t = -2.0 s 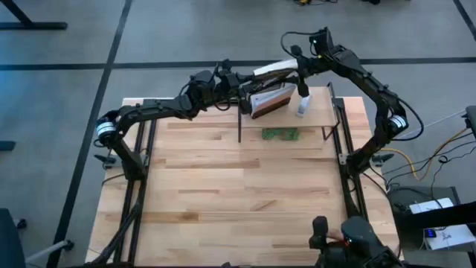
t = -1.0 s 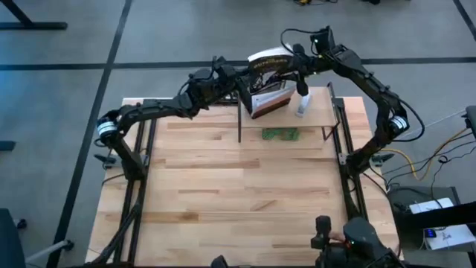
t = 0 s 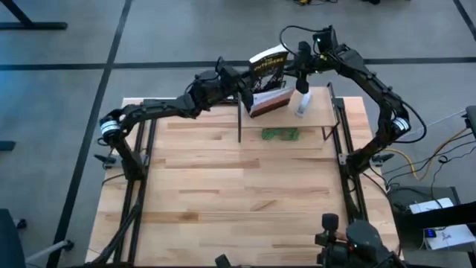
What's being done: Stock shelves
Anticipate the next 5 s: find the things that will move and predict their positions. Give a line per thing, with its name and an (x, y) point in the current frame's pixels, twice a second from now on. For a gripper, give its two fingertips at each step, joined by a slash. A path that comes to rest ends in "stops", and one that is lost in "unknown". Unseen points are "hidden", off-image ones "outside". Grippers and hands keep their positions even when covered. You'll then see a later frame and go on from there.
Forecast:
black paperback book: (268, 71) (270, 73) (269, 75) (269, 76) (269, 78) (271, 79) (267, 81) stops
left gripper: (258, 71)/(261, 77) (261, 72)/(264, 78) (262, 73)/(264, 79) (262, 74)/(265, 80) (263, 75)/(265, 81) (265, 76)/(267, 82) (260, 74)/(264, 83) (249, 70)/(254, 79) (237, 82)/(242, 92) (230, 112)/(234, 121) (239, 118)/(243, 127)
right gripper: (280, 74)/(280, 69) (282, 74)/(282, 69) (283, 75)/(284, 68) (285, 75)/(286, 67) (286, 75)/(287, 67) (286, 75)/(287, 68) (286, 76)/(287, 70) (284, 82)/(285, 75) (279, 96)/(279, 90) (274, 129)/(274, 124) (278, 175)/(277, 170)

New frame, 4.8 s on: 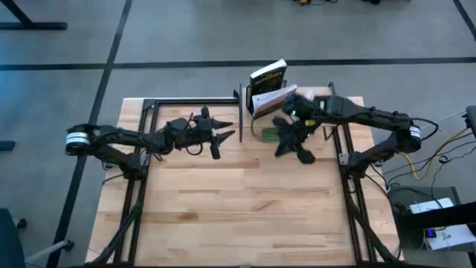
left gripper: (234, 124)/(236, 131) (247, 109)/(255, 121) (246, 106)/(255, 117) (249, 104)/(258, 112) (252, 101)/(261, 108) (254, 101)/(261, 106) (254, 102)/(260, 106) (254, 103)/(260, 106) (254, 103)/(260, 106) (243, 116)/(249, 122) (233, 129)/(237, 137)
right gripper: (275, 156)/(275, 150) (282, 204)/(280, 199) (277, 221)/(276, 218) (276, 221)/(274, 218) (274, 221)/(272, 218) (273, 221)/(271, 219) (273, 222)/(271, 219) (272, 222)/(271, 219) (271, 222)/(271, 219) (268, 211)/(267, 208) (264, 201)/(264, 198)

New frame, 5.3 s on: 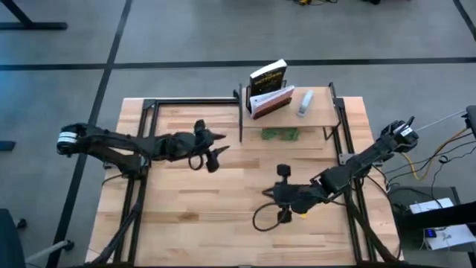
right gripper: (262, 194)/(262, 191) (259, 189)/(259, 186) (257, 185)/(257, 182) (262, 178)/(262, 175) (270, 161)/(271, 158) (278, 146)/(282, 142) (283, 135)/(292, 133) (291, 122)/(304, 122) (296, 113)/(311, 113) (298, 110)/(312, 110) (300, 109)/(311, 110)

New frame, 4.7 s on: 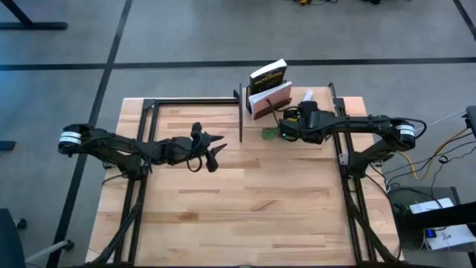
right gripper: (298, 109)/(312, 110) (300, 109)/(310, 110) (303, 110)/(312, 111) (302, 111)/(313, 112) (300, 113)/(314, 115) (301, 112)/(315, 114) (301, 110)/(316, 112) (302, 105)/(317, 108) (304, 104)/(315, 107) stops

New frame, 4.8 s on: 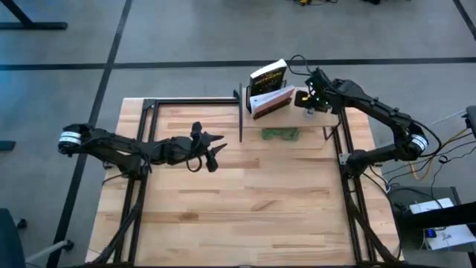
light grey stapler: (311, 103) (311, 112) (310, 121) (308, 135) (308, 155) (313, 171) (316, 185) (316, 189) (319, 186) stops
right gripper: (306, 103)/(315, 104) (306, 112)/(315, 113) (306, 121)/(315, 121) (304, 136)/(313, 134) (304, 157)/(312, 152) (309, 173)/(316, 169) (312, 187)/(319, 183) (313, 191)/(320, 187) (314, 189)/(323, 183) (314, 188)/(326, 180) (309, 186)/(322, 177)

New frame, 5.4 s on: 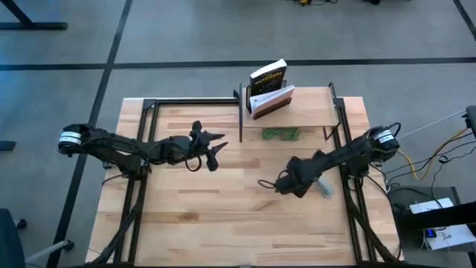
left gripper: (225, 135)/(228, 142) (228, 135)/(231, 142) (231, 135)/(234, 141) (234, 134)/(237, 141) (234, 134)/(237, 140) (233, 131)/(237, 138) stops
right gripper: (303, 183)/(316, 174) (286, 169)/(298, 161) (269, 156)/(281, 148) (258, 145)/(269, 136) (258, 134)/(268, 125) (260, 120)/(271, 112) (261, 114)/(272, 106) stops

